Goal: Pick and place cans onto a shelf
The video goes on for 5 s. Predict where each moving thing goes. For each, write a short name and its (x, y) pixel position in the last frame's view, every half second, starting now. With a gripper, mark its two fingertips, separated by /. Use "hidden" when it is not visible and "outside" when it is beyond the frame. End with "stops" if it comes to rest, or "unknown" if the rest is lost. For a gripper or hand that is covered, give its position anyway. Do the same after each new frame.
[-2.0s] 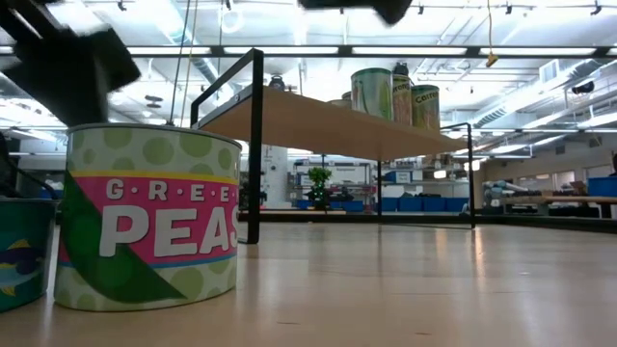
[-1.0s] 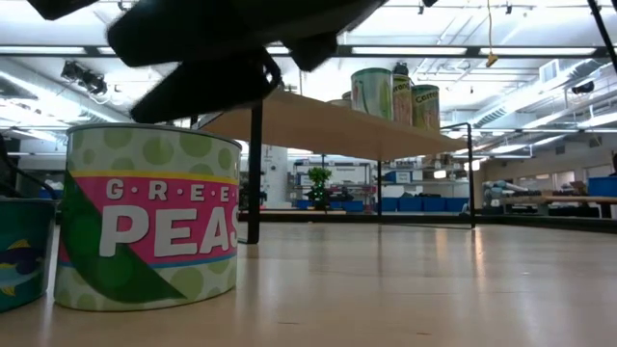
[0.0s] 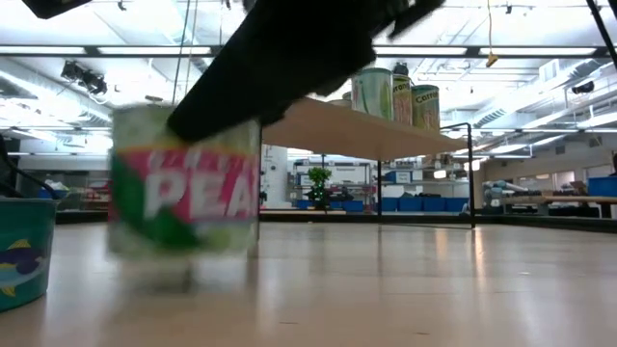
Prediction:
green peas can: (183, 181) (247, 123) (311, 66) (322, 67) (320, 82) (319, 89) (319, 89) (321, 89) (335, 95) (340, 98) (341, 98)
robot's left gripper: outside (93, 6)/outside (124, 19)/outside (165, 9)/outside (173, 16)/outside (166, 14)/outside (172, 17)/outside (172, 19)/outside (171, 19)/outside outside outside
robot's right gripper: (189, 131)/(181, 151) (290, 102)/(265, 124) (332, 43)/(313, 64) (313, 53)/(308, 66) (315, 80)/(314, 92) (323, 59)/(322, 68) (285, 52)/(295, 59) (283, 77)/(291, 69) (317, 94)/(320, 82) (311, 63)/(320, 56) outside

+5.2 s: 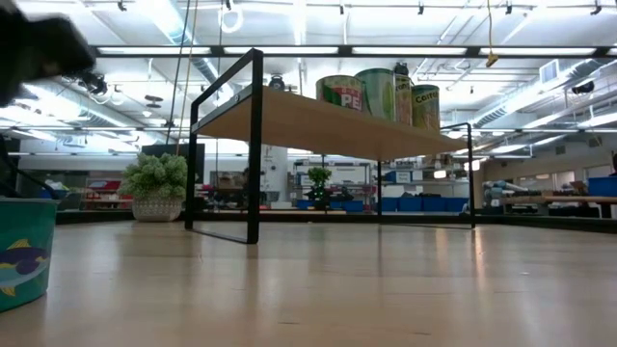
teal tuna fish can: (4, 254) (7, 257) (10, 260) (29, 261) (49, 257) (99, 165) (179, 86) (263, 56) hidden hidden hidden
robot's left gripper: outside outside outside (71, 231)/outside (111, 231)/outside (121, 226)/(2, 215) outside (285, 43)/(287, 7) (286, 92)/(289, 82) (301, 114)/(301, 106) (306, 111)/(305, 101)

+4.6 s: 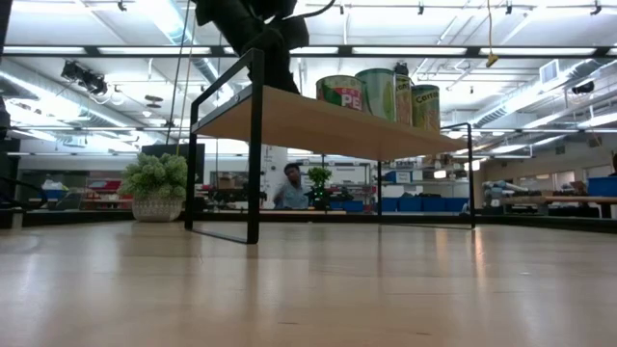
robot's left gripper: (303, 113)/(302, 105) (305, 112)/(305, 101) (300, 106)/(300, 94) (285, 65)/(288, 46) (273, 13)/(273, 1) (246, 15)/(246, 8) (212, 19)/(211, 12) (182, 33)/(181, 26) (162, 40)/(161, 32) (154, 52)/(153, 45) (151, 69)/(151, 62)
robot's right gripper: outside outside outside outside outside outside/(433, 8) outside/(437, 29) outside/(439, 39) outside/(450, 49) (471, 2)/(463, 57) (482, 26)/(475, 76)

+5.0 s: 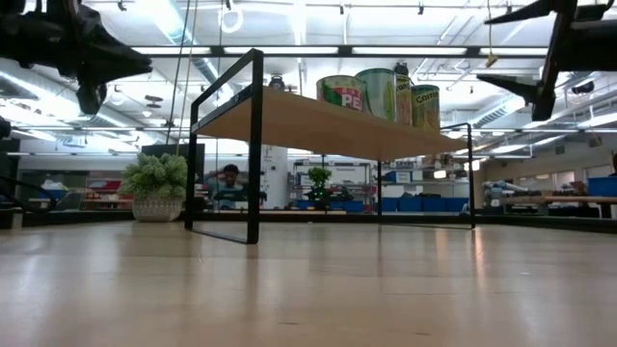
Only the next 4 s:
robot's left gripper: (151, 69)/(151, 62) (145, 104)/(146, 100) (154, 123)/(155, 119) (152, 125)/(153, 121) (152, 123)/(152, 120) (155, 117)/(155, 113) stops
robot's right gripper: (482, 26)/(475, 76) (481, 51)/(482, 97) (480, 70)/(484, 114) (474, 88)/(483, 132) (474, 109)/(487, 149) (478, 118)/(481, 140) stops

